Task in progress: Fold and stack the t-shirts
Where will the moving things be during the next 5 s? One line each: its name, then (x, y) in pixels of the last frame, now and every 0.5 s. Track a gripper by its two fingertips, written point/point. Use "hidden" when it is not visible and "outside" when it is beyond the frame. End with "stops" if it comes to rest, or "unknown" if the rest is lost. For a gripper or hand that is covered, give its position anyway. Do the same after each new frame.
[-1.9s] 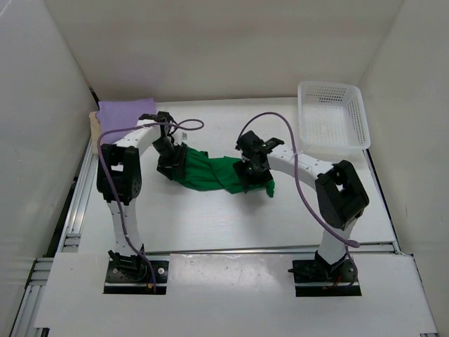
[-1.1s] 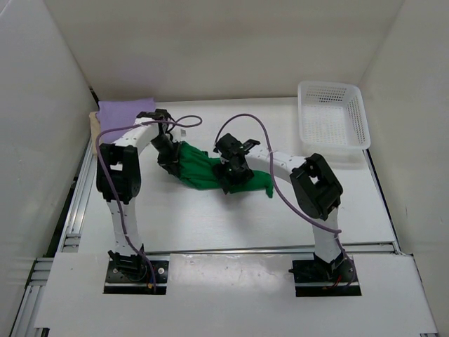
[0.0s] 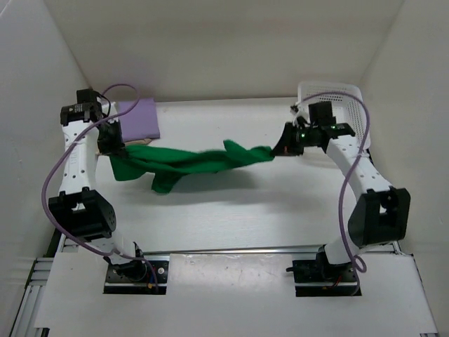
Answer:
green t-shirt: (181, 162) (180, 173) (216, 120) (225, 150) (217, 174) (216, 176) (216, 176) (216, 176) (215, 183) (231, 212) (237, 216)
robot's left gripper: (125, 157)/(127, 157) (129, 162)/(130, 162) (113, 125)/(115, 125) (137, 136)/(139, 136) (155, 153)/(174, 148) (126, 169)/(150, 166) (102, 168)/(129, 162) (101, 180)/(128, 174) (136, 188)/(156, 188) (169, 195)/(190, 203) (186, 201)/(200, 206)
robot's right gripper: (271, 154)/(271, 154) (266, 150)/(266, 150) (323, 95)/(323, 95) (329, 98)/(329, 98) (247, 121)/(267, 125) (234, 179)/(257, 177) (223, 203)/(246, 207) (219, 212)/(226, 216) (247, 187)/(247, 187) (282, 193)/(282, 193) (291, 199)/(291, 199)

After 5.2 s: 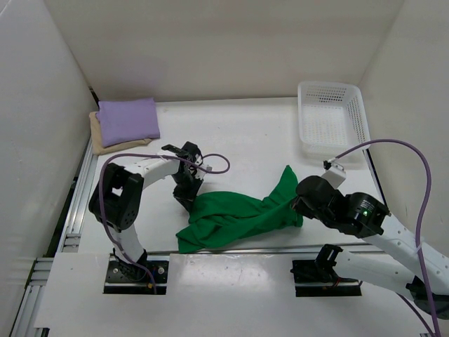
green t-shirt: (237, 216) (230, 199) (226, 190) (226, 190) (229, 164) (235, 112) (233, 139) (232, 162) (233, 165) (229, 169) (226, 169)
robot's left gripper: (190, 211)/(191, 211) (171, 135)/(180, 137) (159, 177)/(174, 181) (162, 202)/(182, 207) (177, 197)/(179, 197) (152, 71)/(154, 71) (150, 178)/(172, 189) (130, 193)/(154, 195) (152, 193)/(158, 193) (149, 201)/(150, 201) (147, 203)/(148, 203)
robot's right gripper: (292, 199)/(292, 199) (298, 213)/(298, 213) (286, 212)/(286, 212) (286, 211)/(286, 211) (289, 196)/(289, 196) (316, 57)/(316, 57) (285, 174)/(285, 174) (290, 206)/(290, 206) (292, 215)/(292, 215) (279, 228)/(294, 237) (282, 233)/(293, 237)

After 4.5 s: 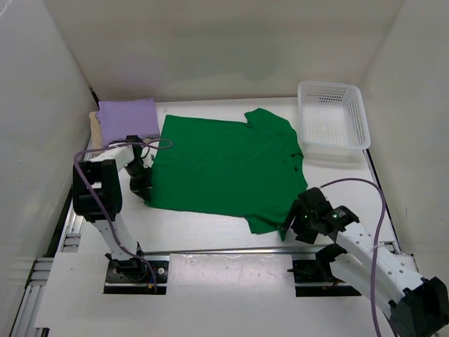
green t-shirt: (229, 168) (226, 169) (221, 172) (221, 175) (220, 184) (220, 186) (220, 186) (217, 160) (212, 121) (212, 101) (214, 93)
robot's left gripper: (149, 201)/(150, 201) (147, 203)/(148, 203) (142, 205)/(143, 204) (133, 219)/(135, 219) (136, 205)/(137, 205) (137, 210)/(138, 210) (139, 210)/(140, 210) (142, 153)/(144, 152) (126, 71)/(128, 71) (143, 150)/(144, 150) (143, 214)/(144, 213)
robot's right gripper: (280, 227)/(295, 236) (282, 234)/(294, 238) (279, 226)/(279, 226) (274, 216)/(274, 216) (276, 240)/(276, 240) (269, 249)/(277, 253) (274, 255)/(280, 257) (272, 161)/(272, 161) (298, 62)/(298, 62) (280, 169)/(280, 169) (287, 218)/(287, 218)

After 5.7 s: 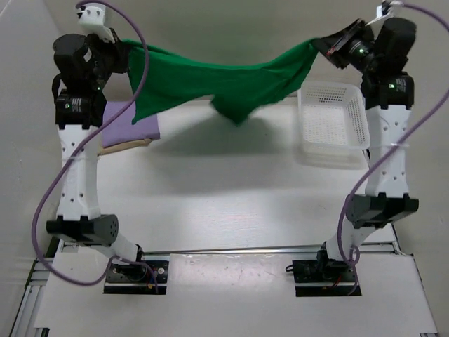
green t-shirt: (217, 81) (228, 135) (224, 169) (220, 146) (231, 115) (236, 93) (238, 78) (229, 53) (228, 58) (233, 59) (224, 130)
robot's left gripper: (126, 45)/(127, 45) (152, 124)/(154, 124) (162, 164)/(163, 164) (196, 88)/(197, 88) (167, 72)/(169, 72) (137, 23)/(139, 23) (145, 31)/(147, 31) outside outside (131, 6)/(133, 6) (145, 119)/(146, 119)
robot's right gripper: (314, 40)/(314, 40) (293, 132)/(293, 132) (293, 192)/(293, 192) (290, 185)/(290, 185) (297, 120)/(297, 120) (317, 27)/(317, 27) (317, 14)/(317, 14) outside outside (325, 3)/(325, 3) (298, 137)/(298, 137)

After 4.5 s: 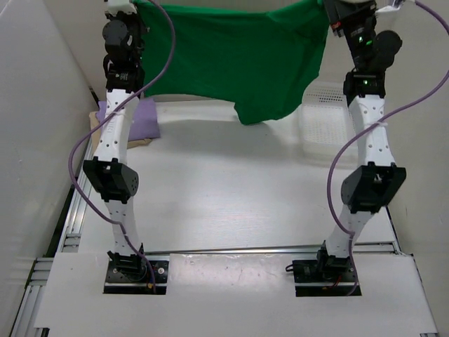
green t-shirt: (233, 58) (224, 129) (230, 169) (230, 181) (230, 181) (227, 176) (227, 173) stops
robot's left gripper: (130, 1)/(132, 1) (145, 113)/(146, 113) (152, 188)/(153, 189) (145, 211)/(147, 211) (144, 216)/(145, 216) (147, 198)/(149, 198) (150, 192)/(151, 192) (149, 190)/(151, 189) (128, 183)/(139, 177) (136, 211)/(156, 203) (147, 209)/(148, 208)
robot's right gripper: outside (298, 130)/(298, 130) (296, 209)/(296, 209) (301, 224)/(301, 224) (300, 221)/(300, 221) (295, 196)/(295, 196) (294, 182)/(294, 182) (292, 173)/(293, 173) (287, 162)/(300, 168) (290, 201)/(307, 209) (299, 203)/(302, 206)

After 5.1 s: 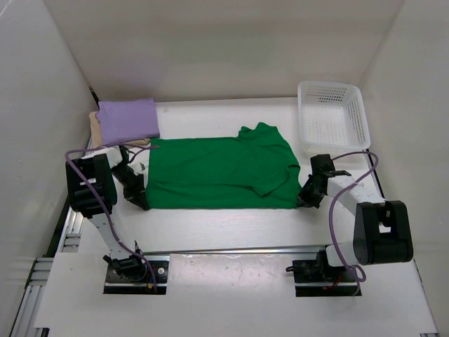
green t-shirt: (227, 171) (224, 188) (227, 199) (227, 199) (227, 199) (227, 199) (227, 199) (227, 199) (227, 199) (220, 196) (218, 204)
robot's left gripper: (146, 209)/(148, 209) (137, 225)/(138, 225) (119, 233)/(143, 225) (124, 173)/(145, 166) (127, 138)/(143, 133) (83, 145)/(112, 140) (117, 168)/(143, 166) (136, 167)/(158, 166) (141, 167)/(158, 166) (149, 163)/(153, 163) (140, 173)/(145, 173)
robot's right gripper: (300, 204)/(300, 204) (301, 223)/(301, 223) (298, 223)/(314, 238) (269, 146)/(290, 153) (257, 149)/(275, 152) (261, 152)/(280, 155) (256, 140)/(276, 142) (252, 147)/(271, 149) (258, 147)/(262, 148) (264, 152)/(264, 152) (279, 165)/(279, 165)

